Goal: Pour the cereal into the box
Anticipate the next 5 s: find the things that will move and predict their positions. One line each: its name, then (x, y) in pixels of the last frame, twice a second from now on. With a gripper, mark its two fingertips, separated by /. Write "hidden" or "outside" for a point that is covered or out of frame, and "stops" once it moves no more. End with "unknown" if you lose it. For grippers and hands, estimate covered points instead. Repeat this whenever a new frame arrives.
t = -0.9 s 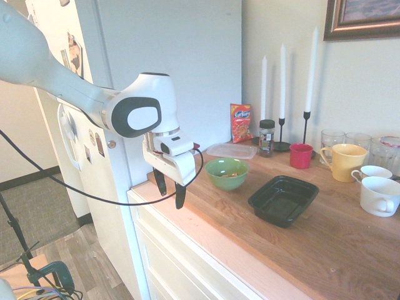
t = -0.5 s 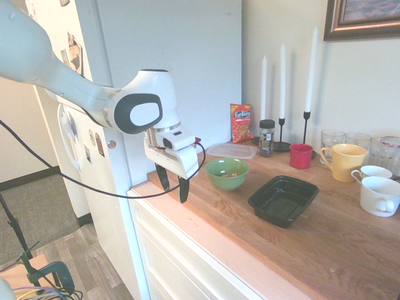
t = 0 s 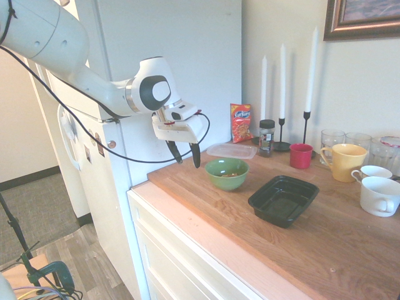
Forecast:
green bowl: (227, 174) (227, 174) (227, 174) (227, 174) (227, 174) (230, 173) (232, 161) (242, 154) (251, 158) (259, 165) (267, 172)
brown cereal flakes: (229, 178) (229, 178) (229, 178) (229, 178) (230, 178) (232, 178) (231, 167) (240, 163) (251, 169) (261, 178) (271, 187)
gripper: (198, 166)/(182, 162) (214, 163)/(199, 161) (222, 169)/(207, 167) (221, 172)/(206, 168) (219, 177)/(211, 175) (218, 174)/(216, 173) (218, 160)/(217, 159) (226, 147)/(225, 147) (233, 150)/(232, 149) (248, 156)/(247, 155) (256, 153)/(255, 152)

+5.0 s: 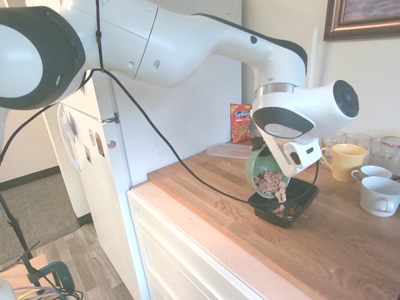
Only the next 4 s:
green bowl: (267, 172) (261, 164) (262, 159) (259, 159) (247, 160) (234, 160) (228, 161) (227, 163) (226, 164)
brown cereal flakes: (271, 187) (274, 197) (279, 206) stops
gripper: (256, 153)/(255, 152) (252, 146)/(252, 145) (256, 139)/(255, 137) (246, 138)/(246, 137) (220, 147)/(220, 146) (215, 159)/(214, 159) (216, 168)/(215, 168) (214, 167)/(213, 167) (216, 164)/(212, 165)

